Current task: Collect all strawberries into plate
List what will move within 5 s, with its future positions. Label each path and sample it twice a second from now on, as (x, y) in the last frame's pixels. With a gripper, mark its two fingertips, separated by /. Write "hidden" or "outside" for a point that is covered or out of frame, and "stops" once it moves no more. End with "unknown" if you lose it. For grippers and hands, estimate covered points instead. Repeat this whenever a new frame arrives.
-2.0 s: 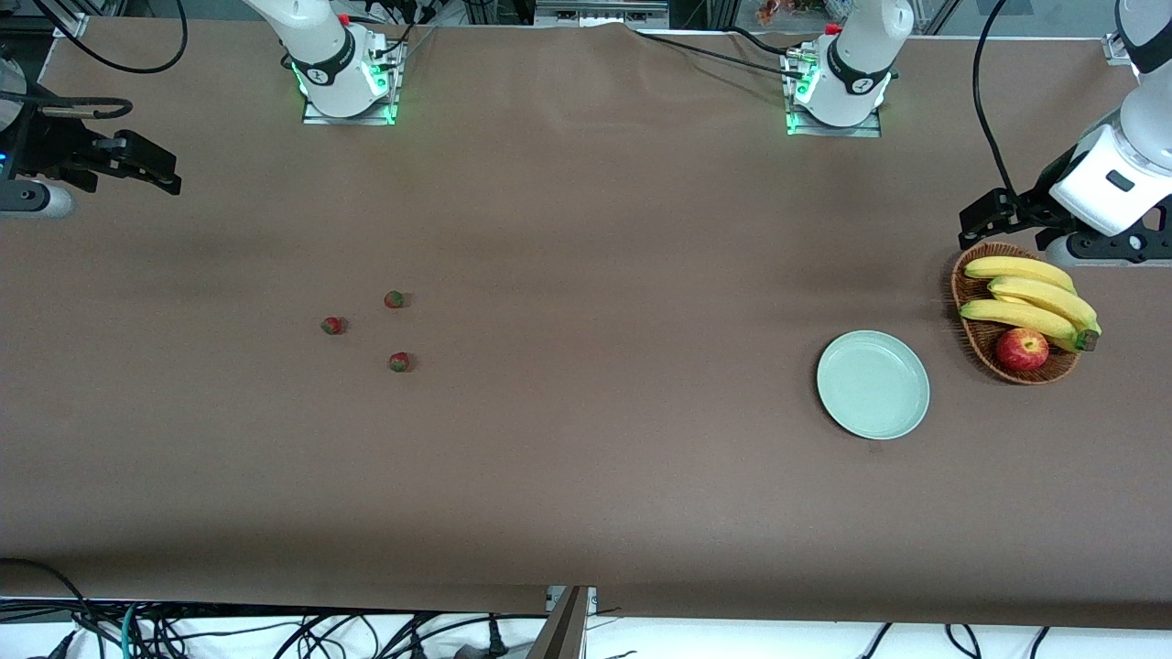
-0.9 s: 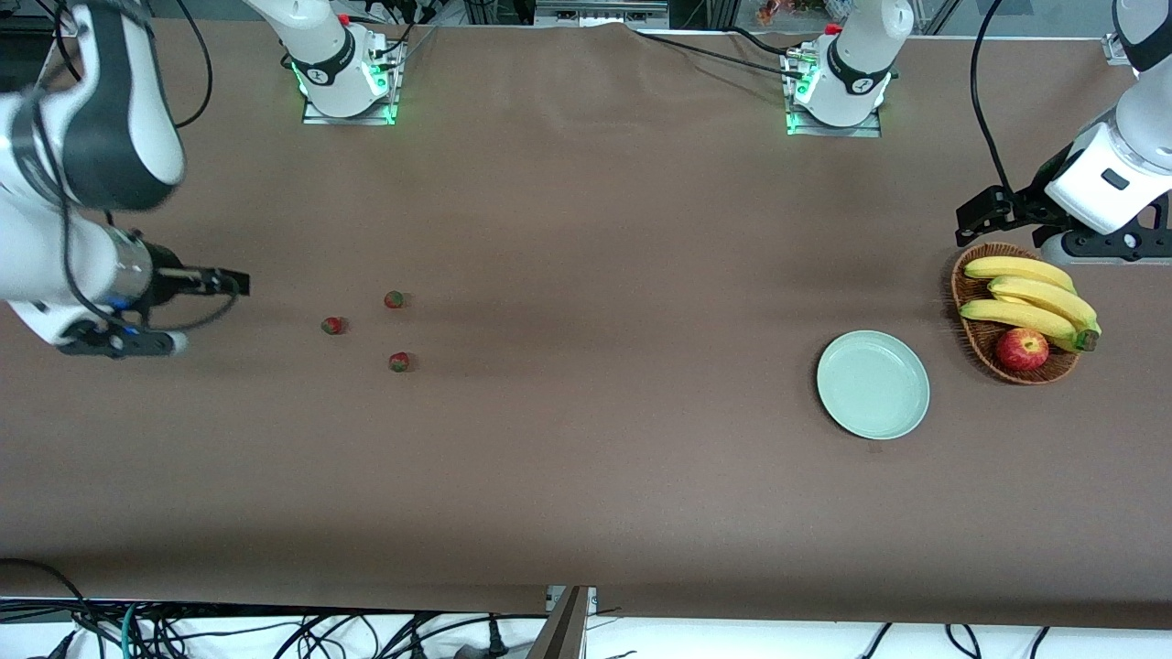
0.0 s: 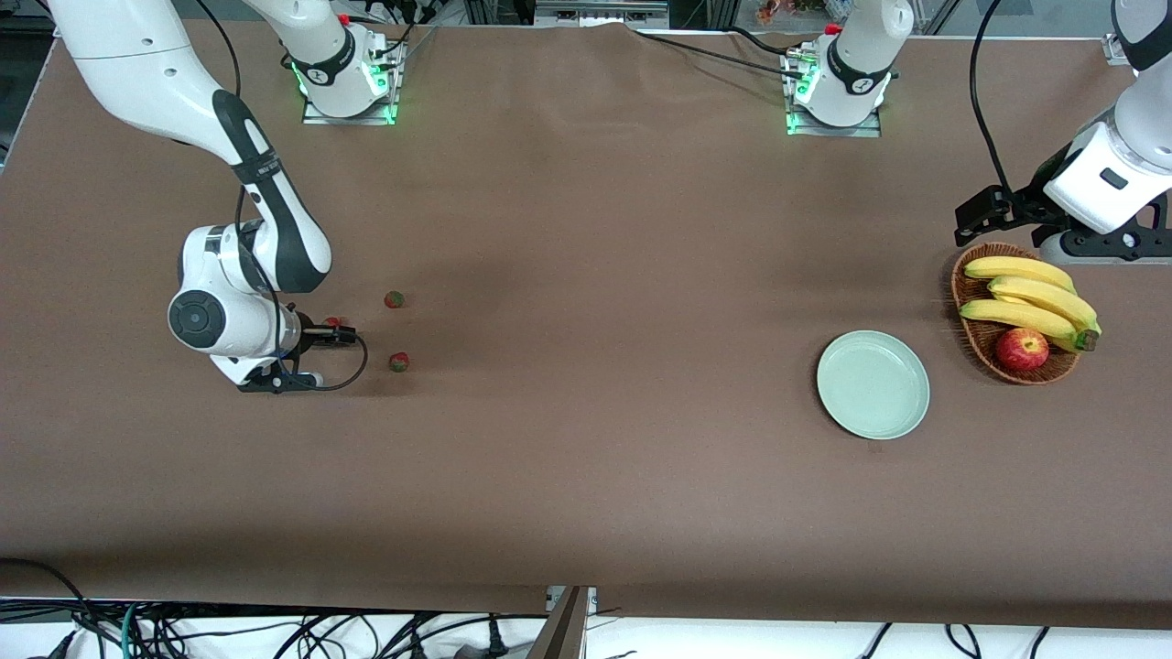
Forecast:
red strawberry: (331, 326) (331, 326) (331, 326) hidden hidden hidden hidden hidden (678, 318) (678, 318) hidden
robot's left gripper: (959, 239)/(1030, 240) (959, 239)/(1030, 240) (959, 239)/(1030, 240) (959, 239)/(1029, 240) (958, 239)/(1029, 240) (958, 239)/(1029, 240) (958, 239)/(1028, 240) (924, 240)/(992, 244) (790, 268)/(847, 278) (687, 276)/(739, 283) (659, 296)/(704, 306)
robot's right gripper: (299, 341)/(346, 340) (302, 335)/(348, 334) (320, 333)/(337, 332) (329, 331)/(344, 330) (425, 317)/(441, 320) (590, 310)/(604, 316) (668, 311)/(680, 318) (618, 328)/(658, 351) (449, 329)/(501, 337) (356, 323)/(406, 327) (367, 306)/(414, 309)

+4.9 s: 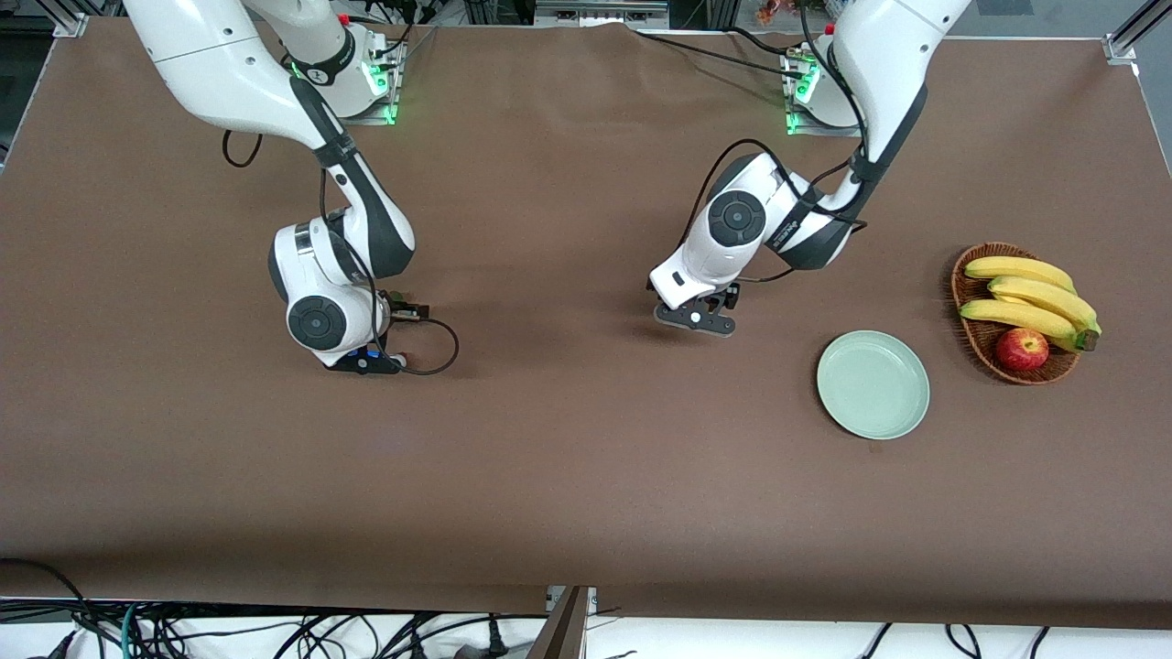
red strawberry: (394, 300) hidden hidden hidden hidden hidden hidden (703, 357) hidden hidden hidden
robot's left gripper: (661, 294)/(708, 305) (657, 306)/(701, 320) (667, 314)/(686, 321) (686, 324)/(702, 330) (791, 320)/(809, 329) (867, 353)/(883, 364) (861, 368)/(879, 384) (824, 353)/(868, 384) (726, 342)/(776, 356) (663, 339)/(710, 342) (643, 318)/(689, 321)
robot's right gripper: (367, 308)/(414, 311) (369, 300)/(412, 303) (383, 297)/(400, 299) (415, 303)/(432, 304) (521, 308)/(537, 313) (652, 323)/(665, 331) (670, 328)/(695, 340) (541, 335)/(589, 349) (378, 344)/(427, 341) (370, 353)/(417, 348) (379, 361)/(418, 357)

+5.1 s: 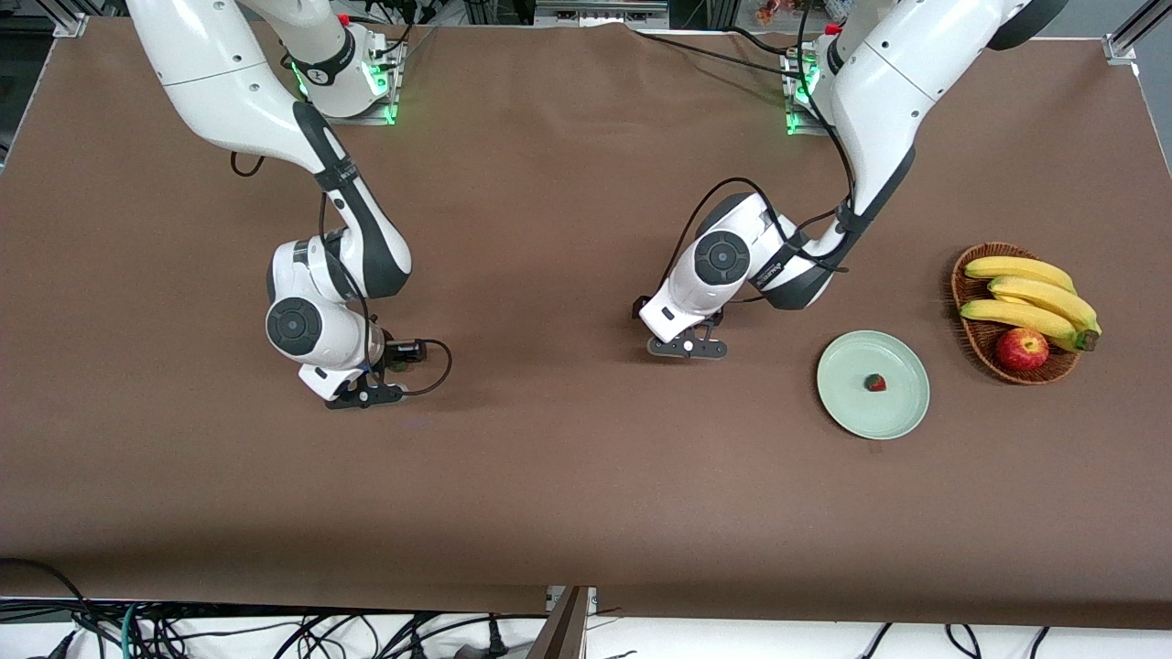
red strawberry: (399, 362) hidden hidden hidden hidden (683, 344) (683, 344) hidden hidden hidden hidden
robot's left gripper: (646, 318)/(692, 322) (663, 323)/(680, 325) (707, 331)/(725, 332) (822, 352)/(840, 358) (844, 369)/(860, 379) (818, 361)/(859, 387) (724, 335)/(774, 350) (666, 331)/(713, 342) (679, 342)/(699, 347) (747, 353)/(766, 357) (861, 345)/(878, 353)
robot's right gripper: (382, 361)/(416, 357) (397, 360)/(412, 358) (479, 335)/(495, 336) (623, 318)/(638, 323) (665, 324)/(683, 330) (589, 340)/(638, 352) (383, 336)/(443, 333) (211, 262)/(280, 259) (89, 204)/(162, 212) (96, 181)/(169, 188) (94, 182)/(167, 188)

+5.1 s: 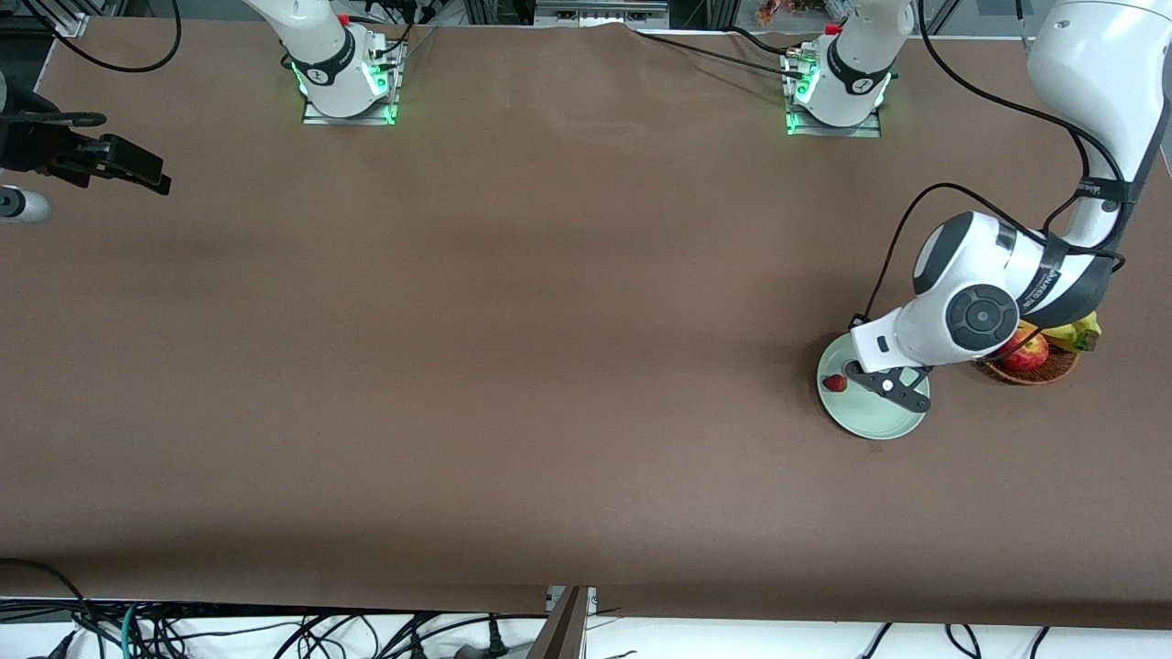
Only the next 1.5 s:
robot's left gripper: (865, 342)/(882, 350) (854, 334)/(883, 350) (884, 346)/(941, 372) (950, 300)/(1026, 319)

